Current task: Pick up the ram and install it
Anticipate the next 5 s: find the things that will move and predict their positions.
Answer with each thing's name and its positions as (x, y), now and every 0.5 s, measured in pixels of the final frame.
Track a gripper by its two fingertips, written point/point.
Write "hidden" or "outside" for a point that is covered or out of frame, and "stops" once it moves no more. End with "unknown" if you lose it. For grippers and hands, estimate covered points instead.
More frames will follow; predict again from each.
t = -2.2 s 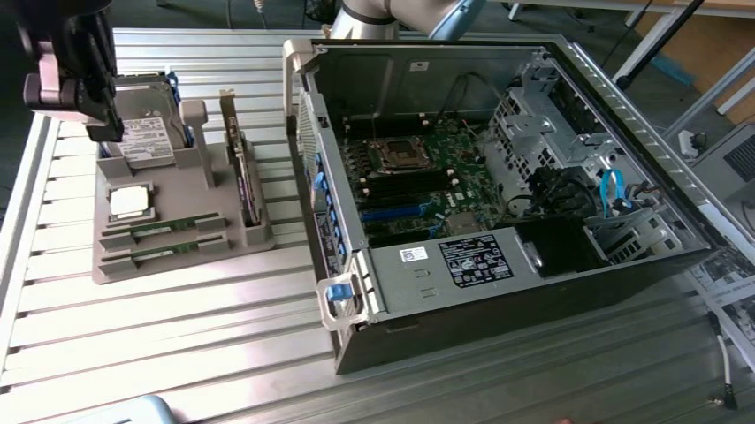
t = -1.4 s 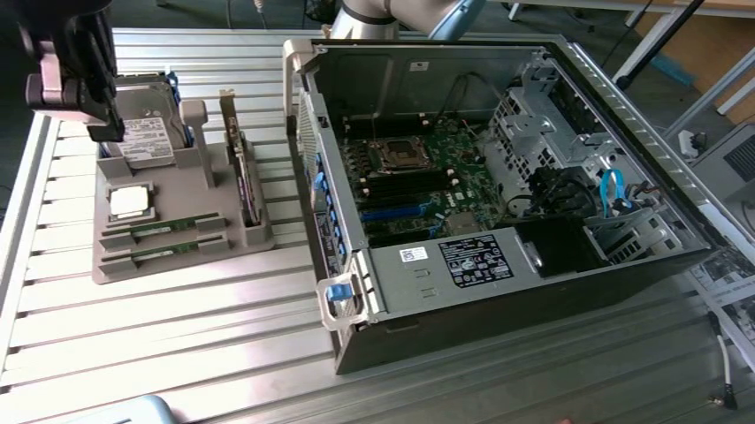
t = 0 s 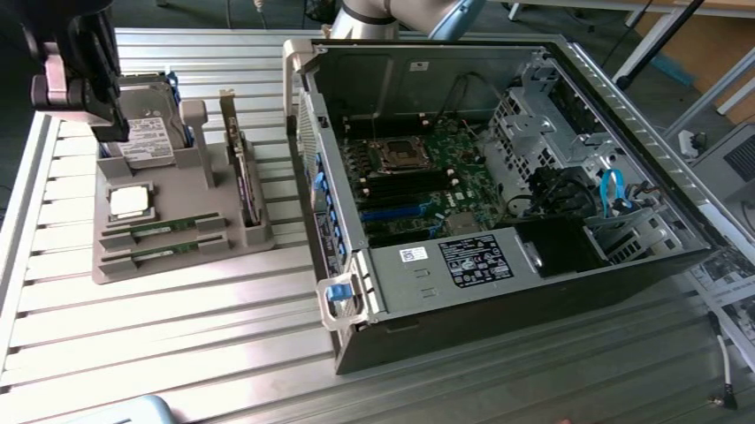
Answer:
black robot gripper: (112, 143)/(113, 139) (115, 144)/(116, 140) (118, 145)/(119, 142) (120, 147)/(121, 143) (121, 148)/(122, 144) (122, 150)/(123, 146) (124, 153)/(125, 150) (127, 157)/(127, 154) (129, 161)/(129, 158) stops

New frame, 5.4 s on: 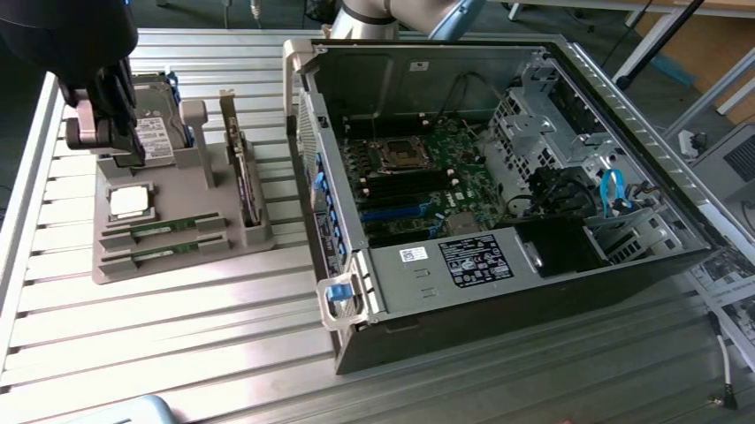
black robot gripper: (131, 166)/(131, 163) (132, 168)/(132, 164) (133, 170)/(133, 167) (136, 176)/(136, 172) (138, 180)/(138, 176) (140, 184)/(140, 181) (142, 189)/(142, 185) (144, 192)/(144, 188) stops

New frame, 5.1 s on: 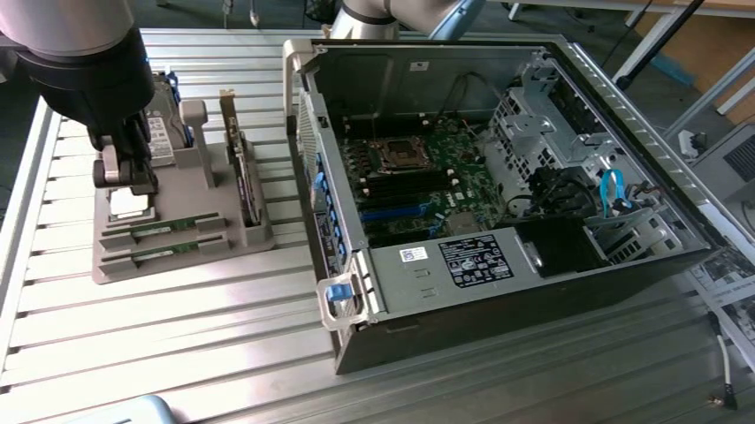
black robot gripper: (145, 194)/(145, 191) (145, 196)/(145, 190) (145, 198)/(145, 189) (145, 199)/(145, 188) (146, 201)/(145, 188) (147, 203)/(146, 190) (148, 205)/(147, 192) (149, 207)/(147, 194) (150, 209)/(148, 196) (151, 212)/(150, 199) (152, 215)/(151, 202)

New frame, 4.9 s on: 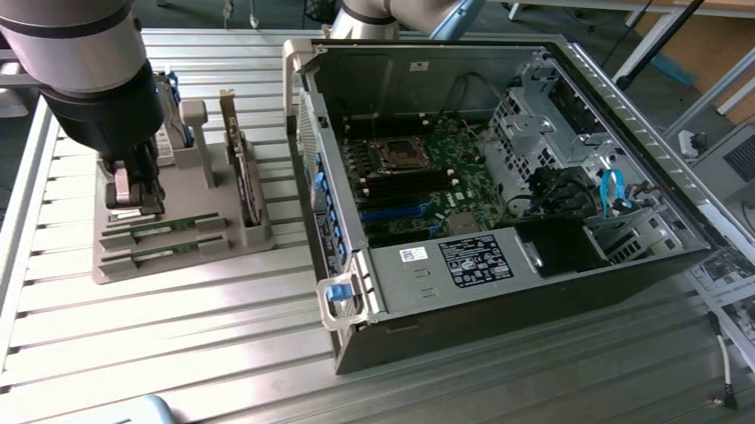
black robot gripper: (152, 214)/(151, 201) (153, 217)/(152, 204) (155, 219)/(153, 206) (156, 221)/(155, 208) (157, 223)/(156, 210) (157, 223)/(156, 210) (159, 223)/(158, 210) stops

